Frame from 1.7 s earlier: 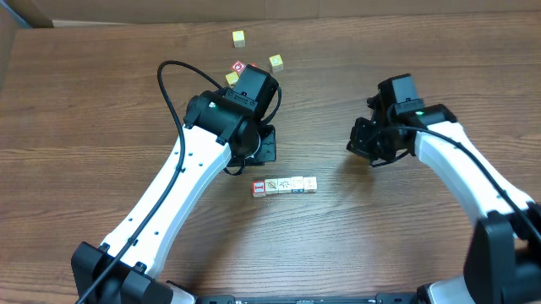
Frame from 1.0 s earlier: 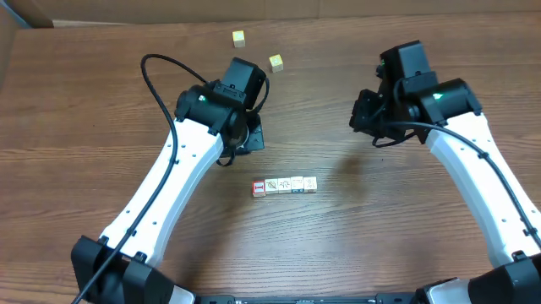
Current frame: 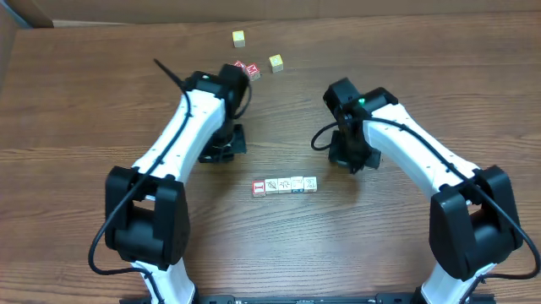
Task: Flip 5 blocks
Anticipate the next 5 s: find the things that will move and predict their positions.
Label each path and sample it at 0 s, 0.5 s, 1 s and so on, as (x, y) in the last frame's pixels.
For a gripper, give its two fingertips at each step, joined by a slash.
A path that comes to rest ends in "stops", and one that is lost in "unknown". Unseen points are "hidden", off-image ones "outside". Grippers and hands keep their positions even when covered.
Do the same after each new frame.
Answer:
robot's left gripper: (221, 163)/(221, 163) (231, 155)/(232, 155) (241, 172)/(241, 172) (244, 204)/(244, 204) (247, 206)/(247, 206) (248, 203)/(248, 203) (256, 197)/(256, 197) (257, 206)/(257, 206) (254, 201)/(254, 201) (255, 198)/(255, 198) (245, 186)/(245, 186)
robot's right gripper: (350, 165)/(350, 165) (347, 185)/(347, 185) (345, 185)/(345, 185) (342, 183)/(342, 183) stops

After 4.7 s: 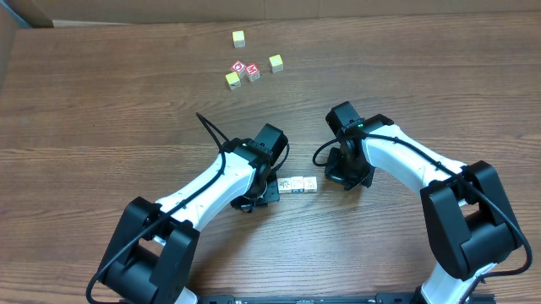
red letter I block: hidden hidden hidden (258, 187) (256, 187) (256, 187) (258, 184) (257, 180) (257, 176) (254, 170) (252, 165)
white block with oval drawing: hidden hidden hidden (270, 186) (268, 186) (268, 185) (270, 183) (270, 180) (269, 177) (266, 173) (263, 169)
white block with star-like drawing: (284, 186) (284, 186) (284, 186) (283, 186) (281, 186) (282, 185) (282, 183) (282, 180) (282, 177) (278, 175) (275, 174)
white block with blue side: (297, 185) (297, 185) (297, 185) (296, 185) (294, 185) (294, 185) (296, 183) (296, 180) (295, 177) (291, 178) (287, 179)
white block with green side: (310, 184) (310, 184) (310, 184) (309, 184) (307, 185) (307, 185) (309, 183) (309, 180) (308, 177) (303, 181) (298, 185)
robot's left gripper: (256, 204)/(256, 204) (233, 180)/(233, 180) (236, 187)/(236, 187) (240, 188)/(240, 188) (244, 187)/(244, 187) (245, 188)/(245, 188) (247, 186)/(247, 186) (246, 182)/(246, 182) (247, 177)/(248, 177) (247, 170)/(247, 170) (241, 163)/(241, 162)
robot's right gripper: (340, 181)/(340, 181) (337, 178)/(337, 178) (325, 182)/(325, 182) (321, 183)/(321, 183) (316, 184)/(316, 184) (316, 184)/(316, 184) (317, 183)/(317, 183) (315, 174)/(315, 174) (316, 178)/(316, 178) (314, 181)/(314, 181) (305, 187)/(305, 187)

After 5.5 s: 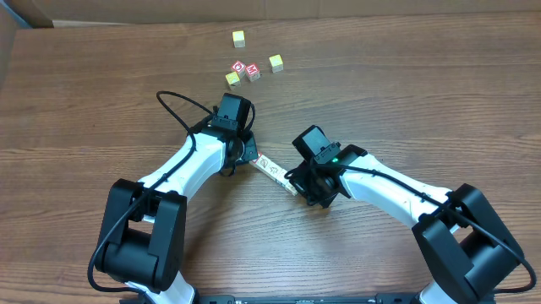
red letter I block: (254, 157) (257, 149) (259, 148) stops
white block with blue side: (283, 179) (274, 182) (271, 183) (268, 183) (265, 183) (265, 183) (265, 183) hidden hidden hidden hidden
white block with green side: (294, 187) (280, 195) (276, 195) (271, 196) (267, 196) (267, 196) (267, 196) hidden hidden hidden hidden
robot's left gripper: (242, 154)/(243, 154) (245, 146)/(246, 146) (255, 148)/(256, 148) (255, 149)/(256, 149) (251, 124)/(252, 124) (238, 99)/(238, 99) (257, 115)/(257, 115) (266, 130)/(266, 130) (263, 136)/(264, 136) stops
robot's right gripper: (299, 191)/(299, 191) (283, 201)/(283, 201) (268, 201)/(269, 204) (266, 205)/(266, 205) (265, 188)/(265, 188) (278, 186)/(278, 186) (279, 190)/(279, 190) (271, 205)/(271, 205) stops

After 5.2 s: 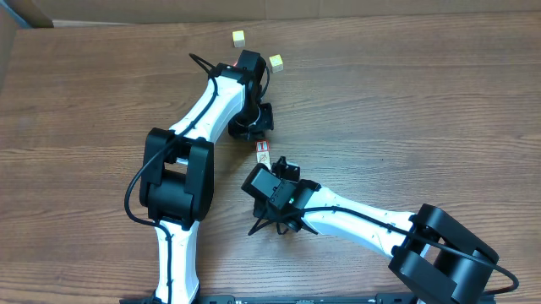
robot's left gripper: (260, 136)/(260, 136) (232, 91)/(232, 91) (187, 101)/(191, 99) (183, 108)/(193, 103) (182, 110)/(193, 104) (182, 110)/(193, 105) (182, 110)/(193, 105) (182, 110)/(193, 105) (182, 110)/(193, 105) (168, 117)/(207, 99) (167, 117)/(207, 99)
robot's right gripper: (270, 207)/(270, 207) (259, 195)/(261, 195) (242, 208)/(242, 208) (238, 201)/(238, 201) (245, 205)/(245, 205) (254, 199)/(254, 199) (258, 201)/(258, 201) (259, 201)/(259, 201) (254, 201)/(254, 201) (243, 186)/(247, 184) (294, 141)/(334, 137)

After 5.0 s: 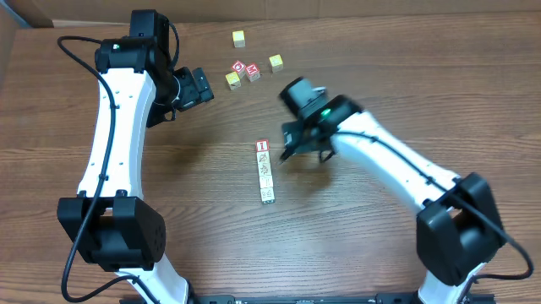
robot's right gripper: (294, 141)/(334, 137) (340, 120)/(380, 126) (341, 120)/(381, 125) (341, 120)/(381, 125) (341, 120)/(381, 125) (341, 120)/(381, 125) (341, 120)/(381, 125) (344, 109)/(386, 115) (368, 84)/(417, 95) (395, 97)/(446, 108) (435, 144)/(480, 152)

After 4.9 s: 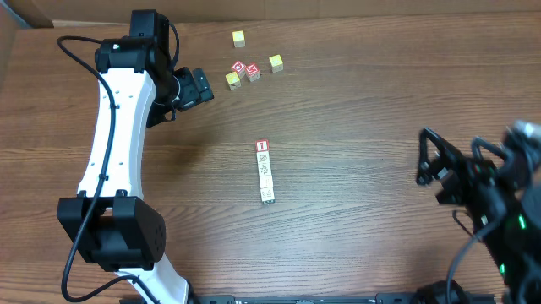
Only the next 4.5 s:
robot's right gripper: (426, 134)/(473, 143) (448, 165)/(489, 166) (462, 177)/(501, 160) (430, 165)/(466, 158) (404, 168)/(439, 171) (405, 167)/(446, 166) (397, 173)/(444, 167) stops

